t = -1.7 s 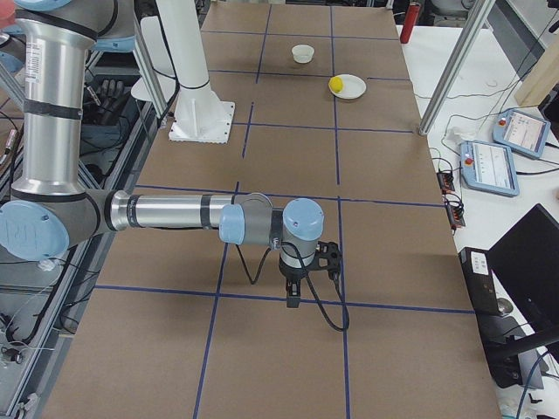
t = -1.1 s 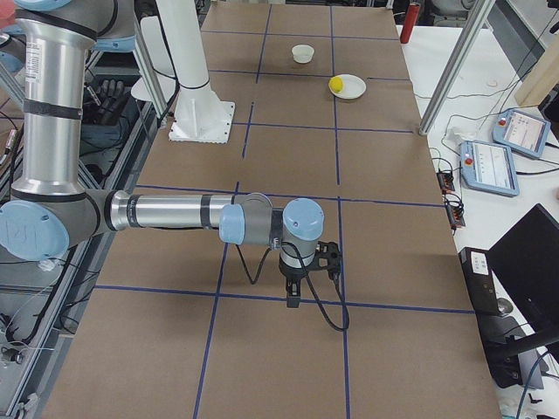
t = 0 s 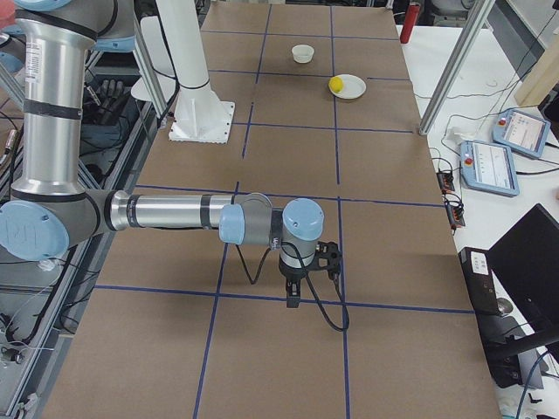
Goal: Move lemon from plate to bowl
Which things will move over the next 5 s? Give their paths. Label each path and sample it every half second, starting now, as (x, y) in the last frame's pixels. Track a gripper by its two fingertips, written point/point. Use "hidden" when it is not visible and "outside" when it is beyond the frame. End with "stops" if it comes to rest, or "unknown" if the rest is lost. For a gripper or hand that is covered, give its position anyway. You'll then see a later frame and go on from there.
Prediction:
yellow lemon: (336, 84) (336, 84) (336, 84) (336, 84) (337, 84) (337, 84) (337, 84) (342, 74) (349, 56) (335, 49) (321, 41)
right gripper: outside outside (329, 52)/(345, 48) (329, 70)/(344, 66) (329, 75)/(344, 71) (330, 80)/(344, 76) (330, 85)/(344, 81) (337, 76)/(346, 72) (344, 59)/(350, 53) (331, 51)/(335, 46) (319, 44)/(321, 39)

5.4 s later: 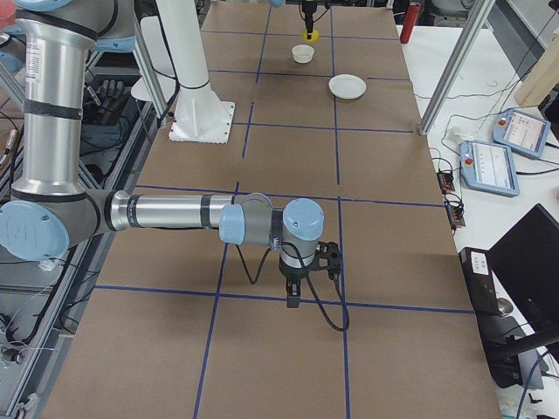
yellow lemon: (310, 36) (308, 39) (305, 44) (302, 50) stops

